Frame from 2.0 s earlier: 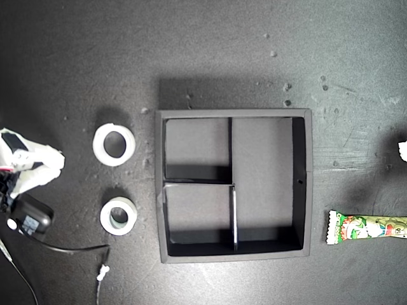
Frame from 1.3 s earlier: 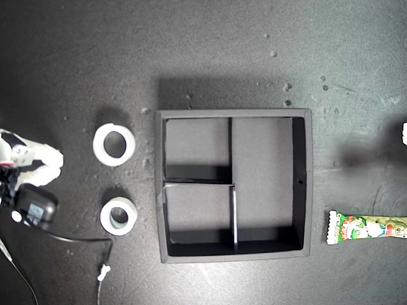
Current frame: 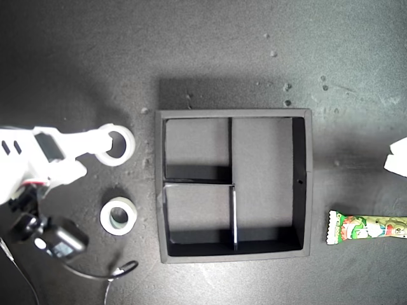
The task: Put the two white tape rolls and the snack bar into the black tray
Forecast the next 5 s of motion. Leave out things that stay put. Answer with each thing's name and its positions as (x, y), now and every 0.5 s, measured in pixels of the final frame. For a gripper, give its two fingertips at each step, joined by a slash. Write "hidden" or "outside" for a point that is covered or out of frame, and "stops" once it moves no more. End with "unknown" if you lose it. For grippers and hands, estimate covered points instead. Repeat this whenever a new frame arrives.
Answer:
white tape roll: (114, 145) (114, 145) (114, 145) (112, 138) (111, 136) (111, 136) (111, 136) (111, 136) (111, 135) (109, 132) (106, 119)
green wrapped snack bar: (387, 227) (387, 227) (387, 227) (387, 227) (387, 226) (384, 226) (380, 226) (370, 218) (347, 196) (338, 172) (353, 170)
robot's left gripper: (89, 167)/(104, 150) (97, 162)/(110, 147) (98, 167)/(109, 154) (103, 157)/(116, 142) (101, 152)/(103, 149) (152, 165)/(157, 162) (139, 167)/(148, 160) (89, 161)/(99, 146) (96, 161)/(106, 148) (99, 149)/(107, 138) (95, 139)/(96, 138)
robot's right gripper: (373, 163)/(375, 156) (390, 195)/(400, 180) (333, 187)/(320, 166) (354, 252)/(341, 208) (387, 246)/(388, 215) (377, 230)/(378, 221) (373, 228)/(373, 226) (364, 229)/(364, 227) (328, 203)/(328, 200) (323, 181)/(324, 179) (342, 172)/(343, 170)

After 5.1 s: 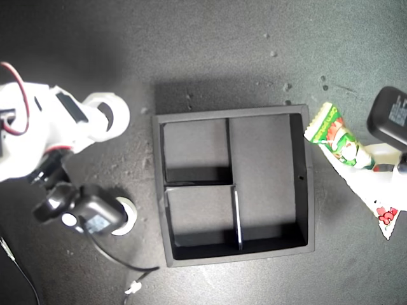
white tape roll: (106, 117) (153, 118) (169, 134) (182, 150) (189, 160) (189, 164) stops
white tape roll: (119, 216) (119, 216) hidden hidden hidden (119, 216) (119, 216) (112, 215) (128, 212) (168, 208) (188, 214)
green wrapped snack bar: (355, 170) (367, 152) (354, 143) (339, 133) (315, 139) (284, 159) (271, 170) stops
robot's left gripper: (94, 136)/(95, 135) (133, 137)/(134, 136) (169, 150)/(170, 149) (181, 169)/(183, 167) (172, 178)/(185, 165) (88, 208)/(97, 192) (101, 236)/(110, 225) (108, 235)/(116, 225) (108, 216)/(109, 214) (152, 214)/(154, 213) (201, 233)/(203, 231)
robot's right gripper: (343, 172)/(345, 170) (346, 150)/(346, 147) (341, 156)/(340, 154) (316, 151)/(315, 151) (299, 152)/(297, 152) (293, 190)/(262, 187) (325, 160)/(324, 159) (401, 157)/(401, 157) (387, 176)/(387, 176) (382, 149)/(382, 149) (397, 150)/(397, 150)

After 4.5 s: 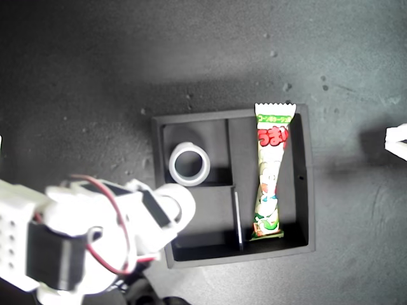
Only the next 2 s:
white tape roll: (171, 208) (189, 214) (208, 220) (209, 224) (207, 226)
robot's left gripper: (157, 216)/(159, 214) (200, 236)/(202, 235) (189, 248)/(205, 235) (120, 189)/(120, 188) (56, 154)/(56, 154)
robot's right gripper: (383, 147)/(383, 147) (398, 150)/(398, 150) (405, 150)/(405, 150) (405, 154)/(405, 152) (405, 154)/(404, 152)

